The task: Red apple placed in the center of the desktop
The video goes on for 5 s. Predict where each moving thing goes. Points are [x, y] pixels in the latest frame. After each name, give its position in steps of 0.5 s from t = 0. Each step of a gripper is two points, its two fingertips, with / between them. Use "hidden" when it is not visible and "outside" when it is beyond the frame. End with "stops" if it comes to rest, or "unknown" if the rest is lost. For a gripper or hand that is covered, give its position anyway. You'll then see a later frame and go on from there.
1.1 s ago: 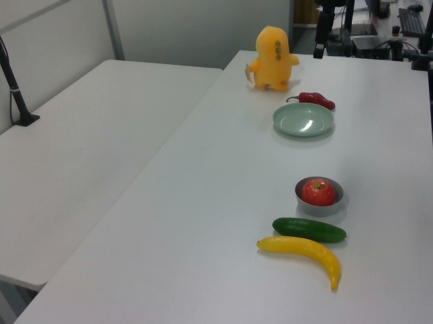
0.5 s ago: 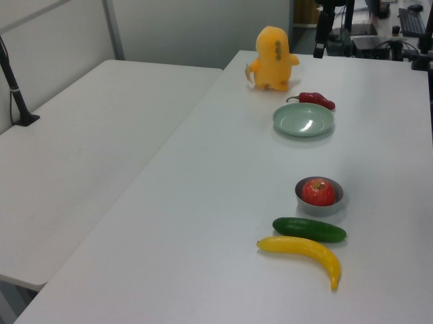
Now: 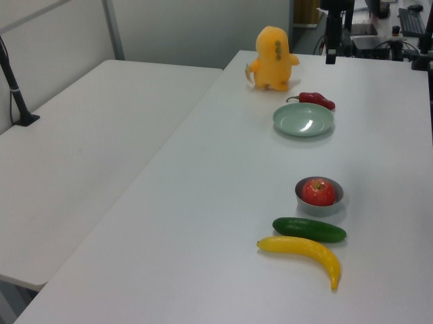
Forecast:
red apple: [319, 194] [319, 194] [319, 194] [319, 194] [319, 194] [319, 194] [319, 194] [318, 193] [319, 178] [319, 127] [321, 88]
gripper: [330, 54]/[329, 64] [333, 86]/[340, 98] [344, 118]/[354, 132] [343, 153]/[355, 170] [326, 167]/[337, 185] [320, 177]/[331, 196] [315, 179]/[327, 199] [314, 183]/[325, 200] [315, 173]/[325, 190] [316, 116]/[324, 130] [322, 70]/[326, 81]

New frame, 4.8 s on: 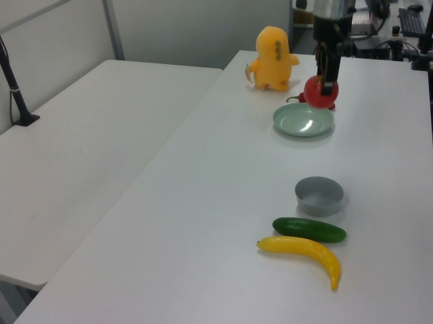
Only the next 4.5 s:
red apple: [321, 92] [321, 82] [299, 107] [290, 128] [283, 145] stops
gripper: [321, 82]/[325, 94] [323, 71]/[326, 82] [299, 99]/[301, 111] [290, 123]/[292, 134] [286, 136]/[287, 147] [282, 115]/[281, 128] [308, 64]/[305, 72] [345, 31]/[333, 37] [343, 41]/[328, 50] [325, 53]/[317, 63]

